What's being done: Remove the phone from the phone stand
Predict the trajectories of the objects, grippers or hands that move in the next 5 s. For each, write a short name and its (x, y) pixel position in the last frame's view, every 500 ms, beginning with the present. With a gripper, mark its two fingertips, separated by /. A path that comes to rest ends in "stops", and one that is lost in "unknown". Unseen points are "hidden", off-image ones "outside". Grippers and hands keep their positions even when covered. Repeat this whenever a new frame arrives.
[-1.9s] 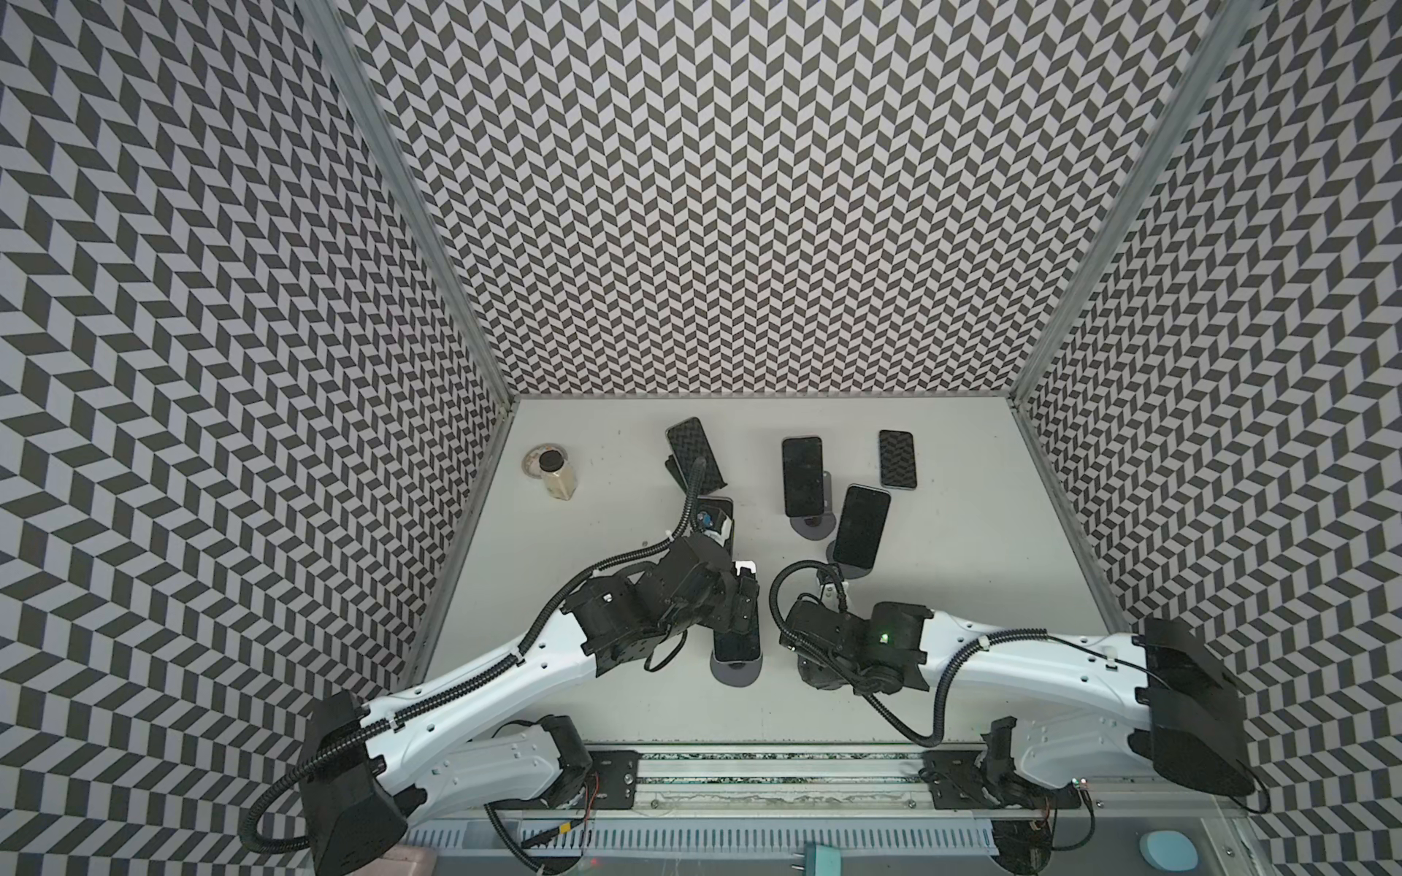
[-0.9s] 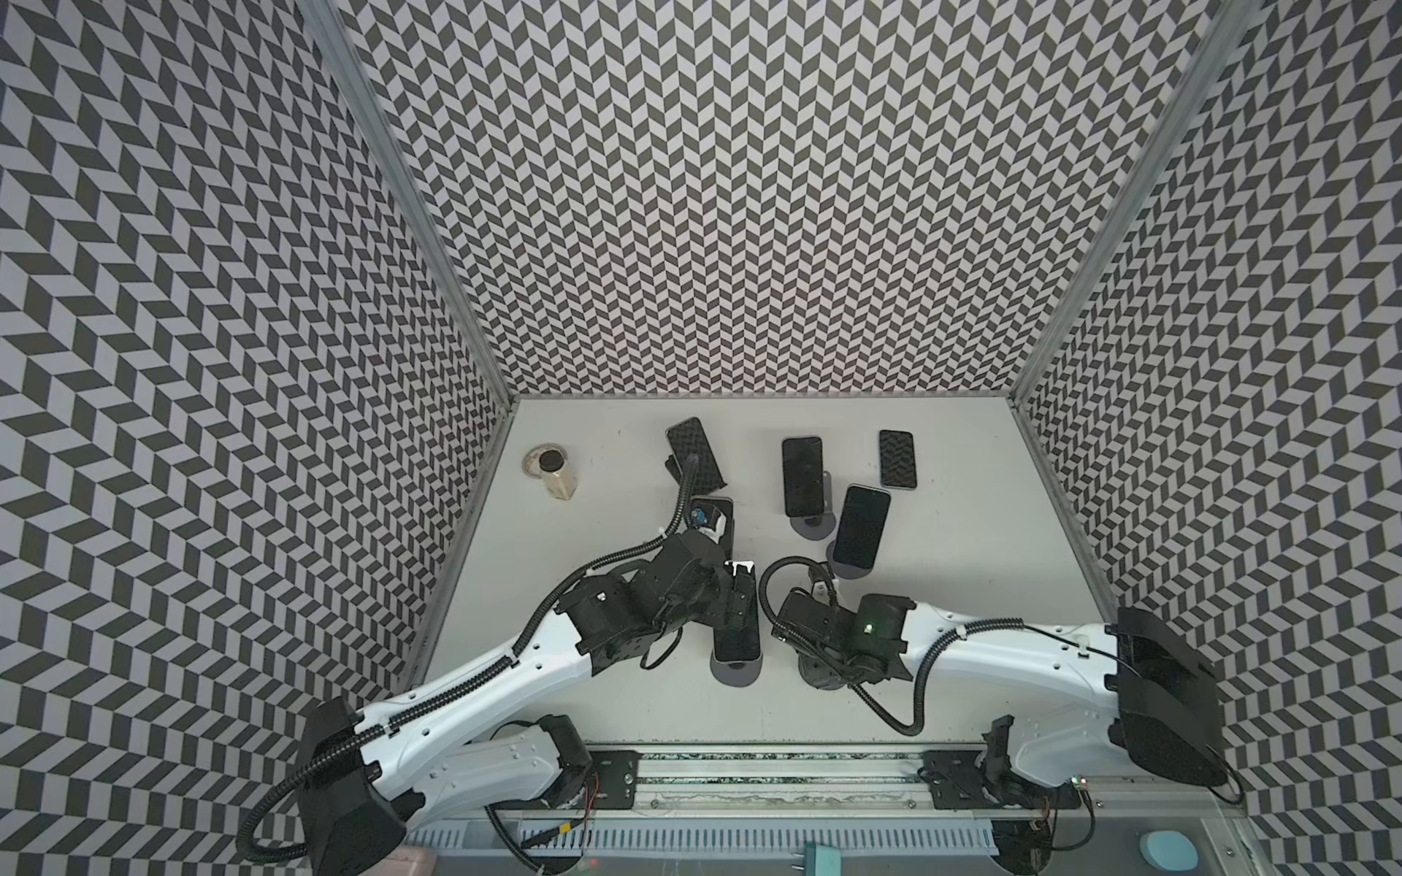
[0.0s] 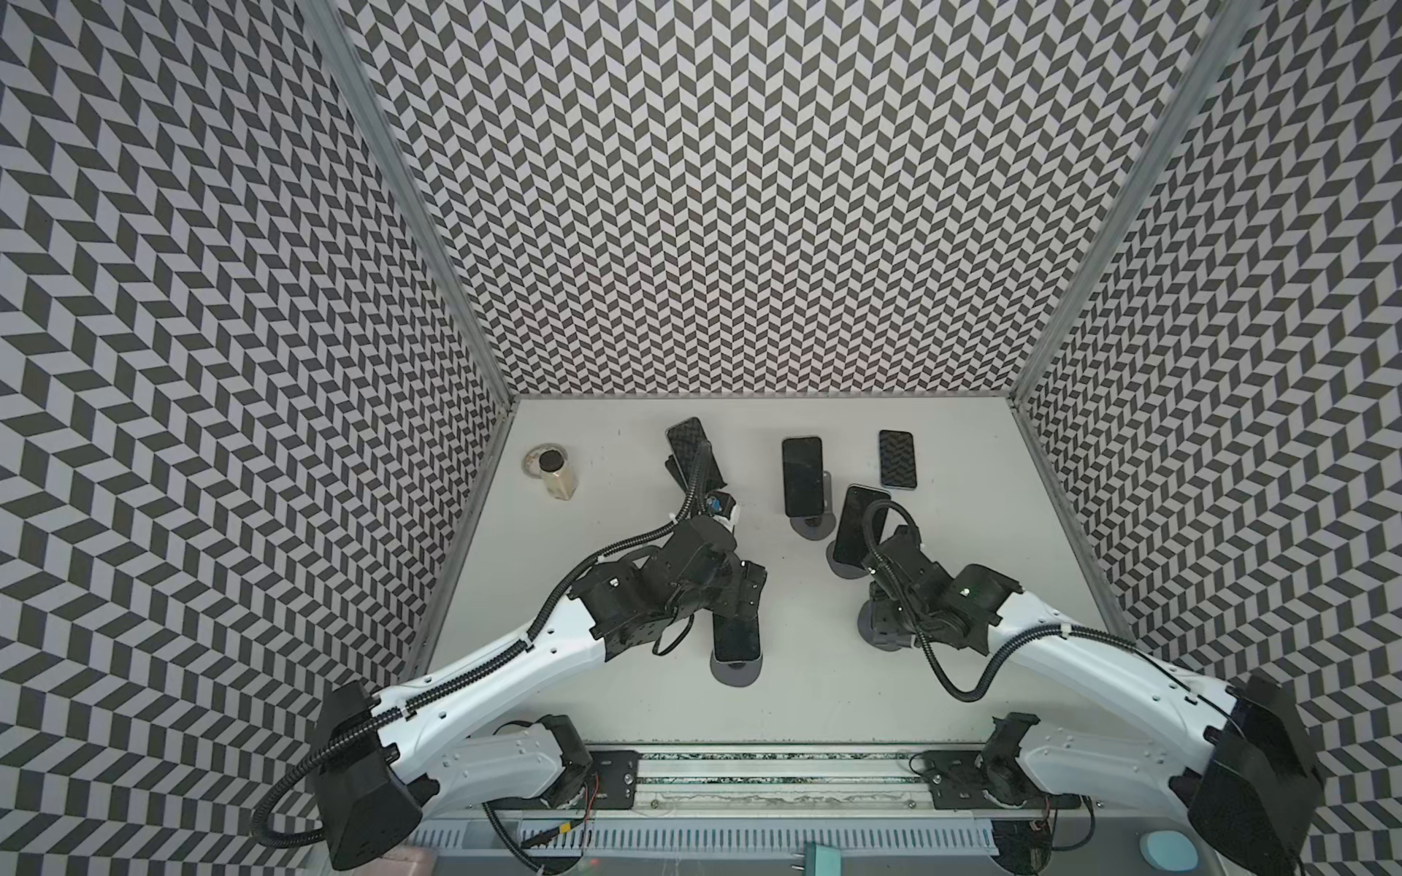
grey phone stand: (887, 618) (929, 593) (984, 554) (1006, 526) stops
left gripper: (762, 574)/(751, 613) (767, 572)/(754, 615) (767, 569)/(754, 613) (765, 567)/(751, 611) (760, 565)/(749, 607) (751, 561)/(739, 603) (743, 556)/(729, 600) (743, 573)/(732, 617) (743, 591)/(734, 634) (745, 600)/(738, 648) (716, 613)/(765, 615)
right gripper: (874, 607)/(900, 602) (920, 576)/(938, 596) (979, 534)/(997, 552) (999, 504)/(1023, 519) (995, 495)/(1025, 515) (997, 470)/(1025, 486) (999, 445)/(1025, 458) (954, 495)/(981, 515) (910, 546)/(938, 572) (863, 585)/(892, 618) (813, 622)/(846, 657)

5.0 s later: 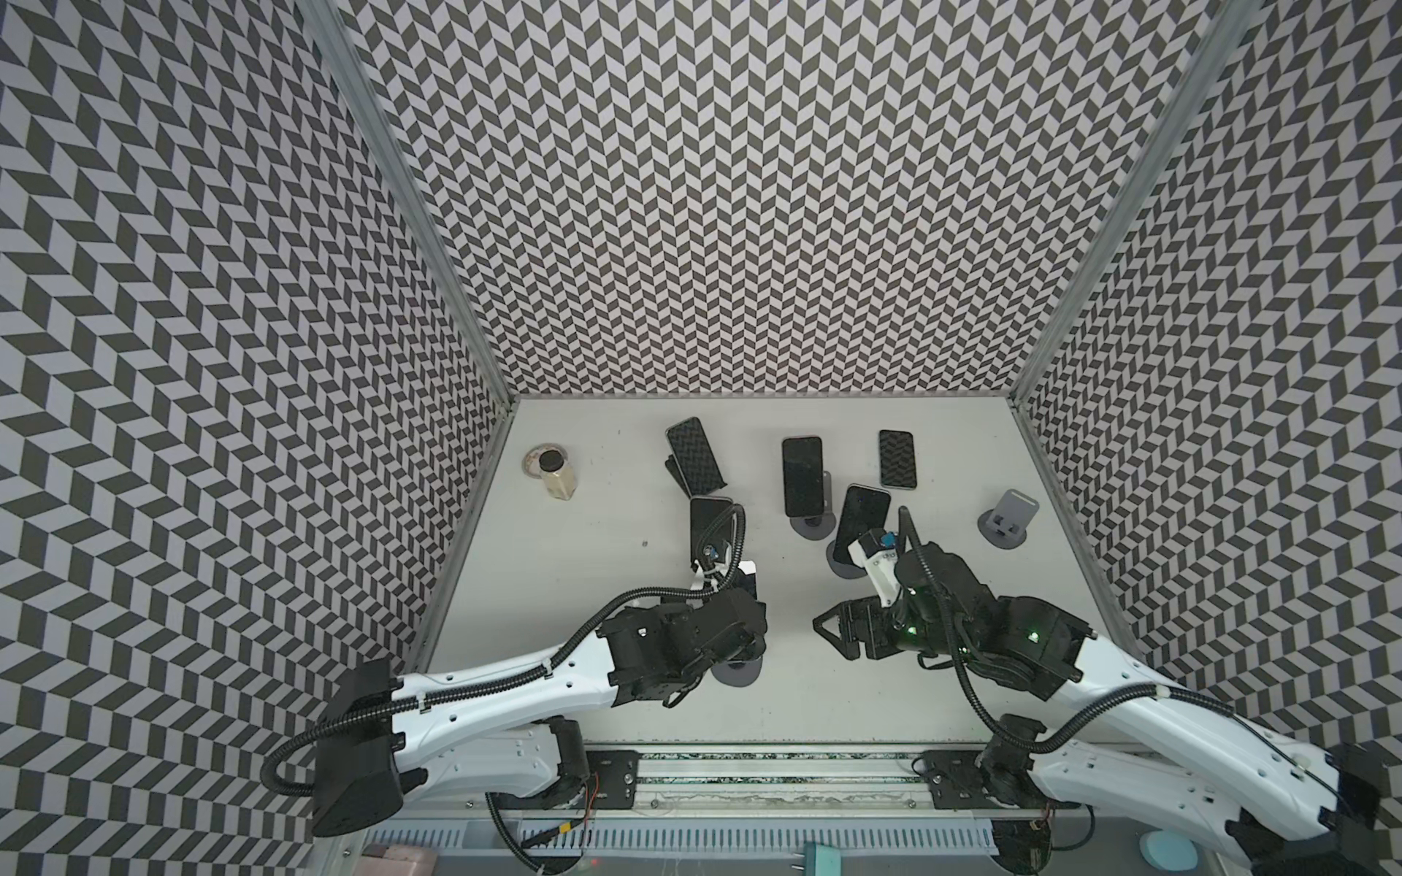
right gripper: (813, 622)/(846, 657) (806, 618)/(839, 655) (813, 620)/(846, 659) (819, 615)/(850, 658) (819, 615)/(850, 659) (818, 619)/(848, 661) (820, 615)/(850, 659) (829, 606)/(859, 653) stops

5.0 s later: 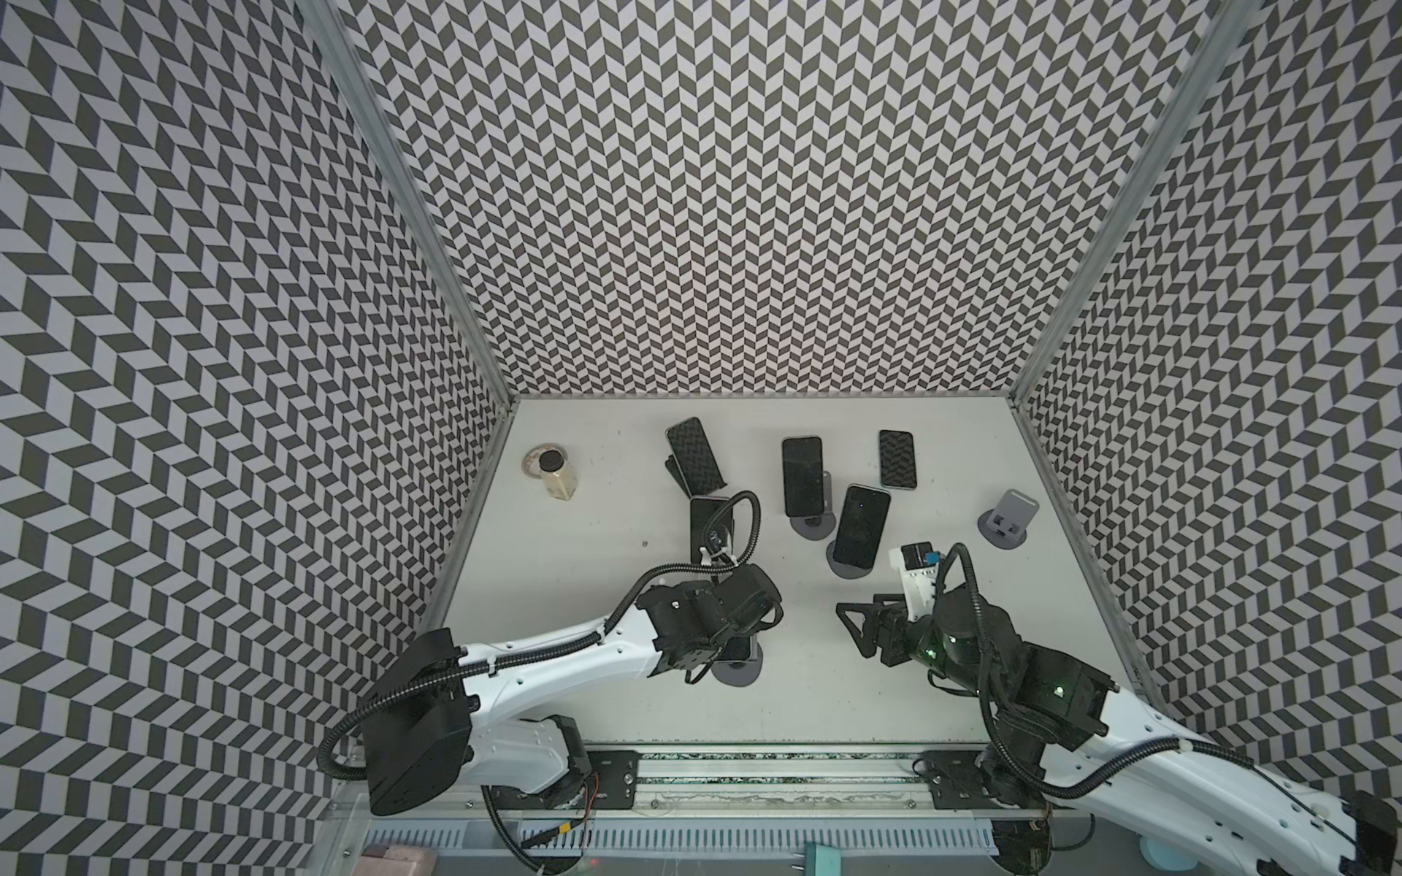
black smartphone: (727, 609) (725, 607) (712, 599) (698, 591) (681, 581) (646, 562) (620, 550) (608, 542) stops
left gripper: (703, 620)/(751, 620) (701, 615)/(749, 615) (688, 606)/(736, 606) (674, 597)/(723, 597) (657, 585)/(705, 585) (624, 563)/(671, 563) (598, 546)/(644, 546) (586, 536)/(631, 536) stops
right gripper: (837, 607)/(863, 655) (835, 609)/(863, 655) (813, 601)/(843, 645) (791, 593)/(822, 634) (763, 586)/(796, 625) (709, 581)/(746, 619) (674, 582)/(711, 619) (662, 588)/(700, 626) (658, 595)/(695, 632) (654, 603)/(691, 640) (649, 612)/(685, 649)

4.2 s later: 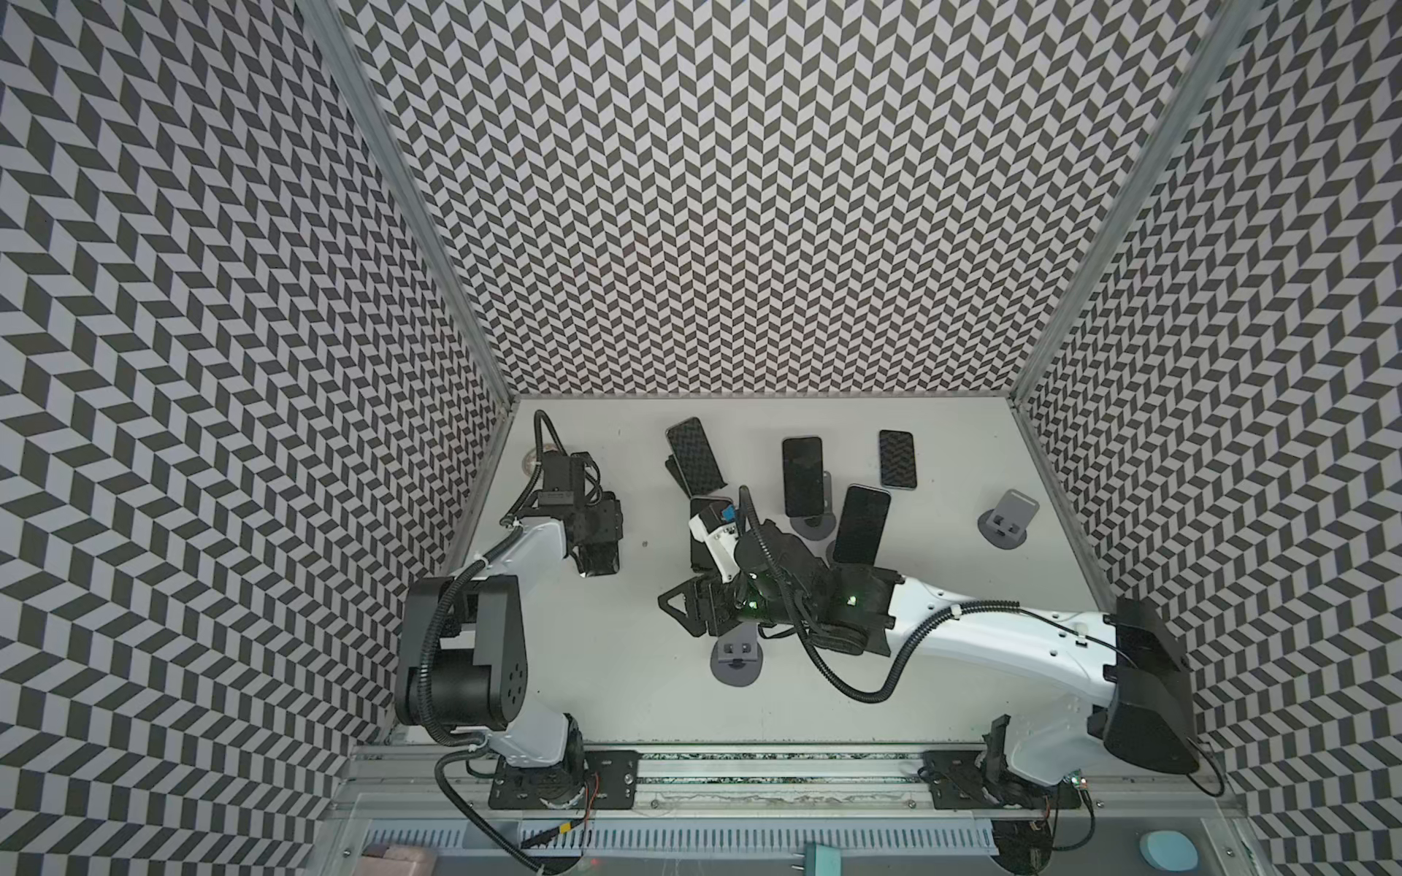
left gripper: (578, 530)/(622, 530) (577, 535)/(623, 535) (575, 540)/(624, 540) (574, 545)/(624, 545) (574, 545)/(626, 545) (575, 544)/(629, 544) (575, 539)/(629, 538) (574, 528)/(626, 525) (575, 517)/(623, 512) (576, 507)/(618, 499) (576, 500)/(616, 491)
right gripper: (657, 598)/(694, 635) (652, 607)/(689, 644) (647, 615)/(683, 653) (642, 624)/(677, 661) (639, 633)/(673, 671) (644, 635)/(678, 676) (649, 633)/(683, 678) (655, 628)/(688, 675) (667, 622)/(700, 671) (684, 615)/(715, 667) (705, 607)/(732, 660)

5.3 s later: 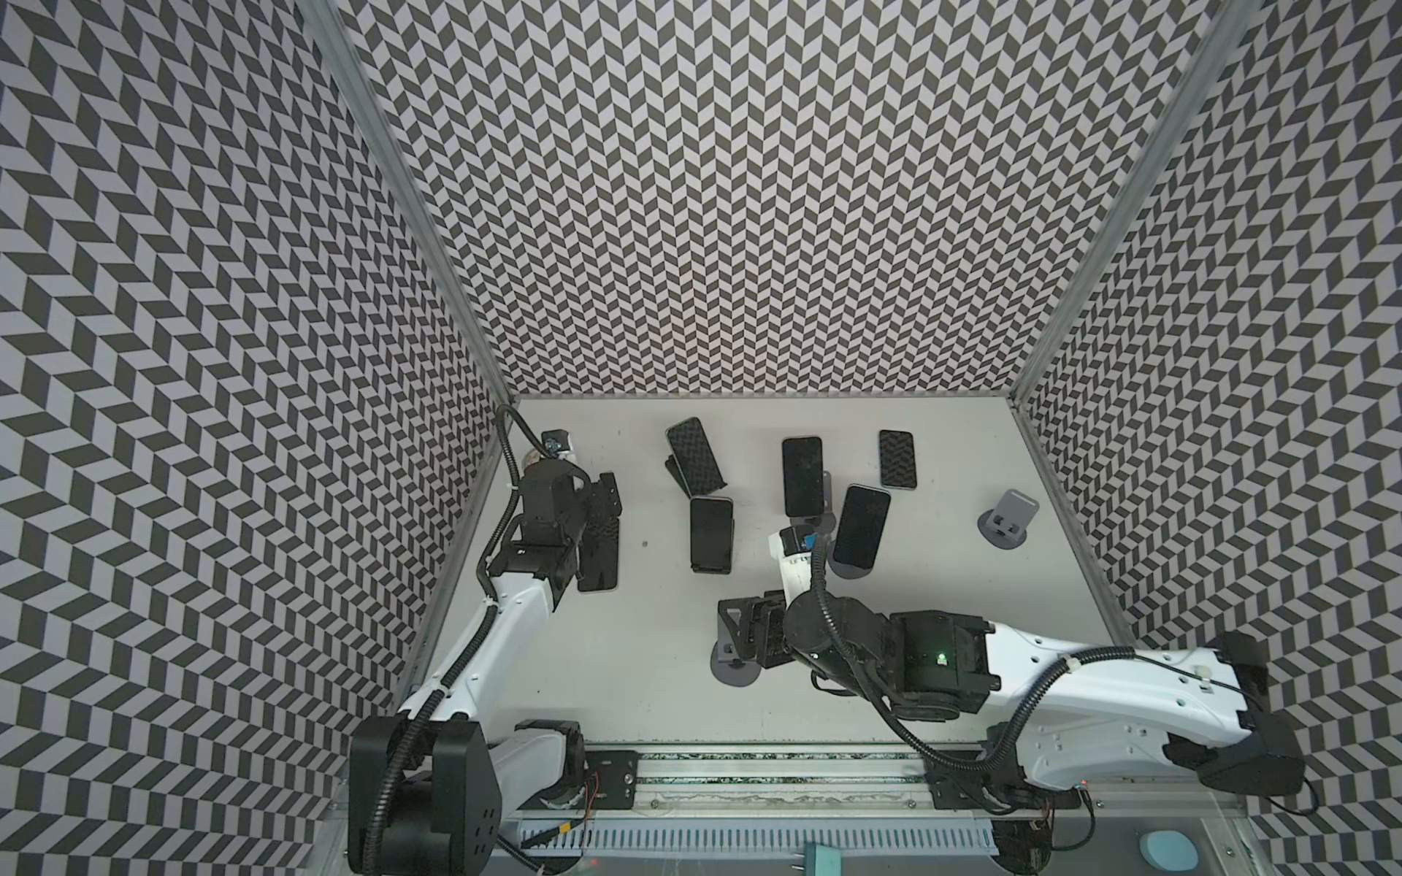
left gripper: (576, 497)/(616, 488) (653, 533)/(681, 549) (706, 586)/(744, 608) (715, 639)/(773, 650) (714, 646)/(769, 657) (713, 642)/(763, 652) (715, 639)/(763, 647) stops
right gripper: (719, 604)/(743, 657) (753, 609)/(776, 661) (786, 612)/(808, 664) (811, 627)/(833, 677) (817, 653)/(841, 699) (808, 657)/(834, 703) (802, 661)/(830, 707) (802, 664)/(831, 710) stops

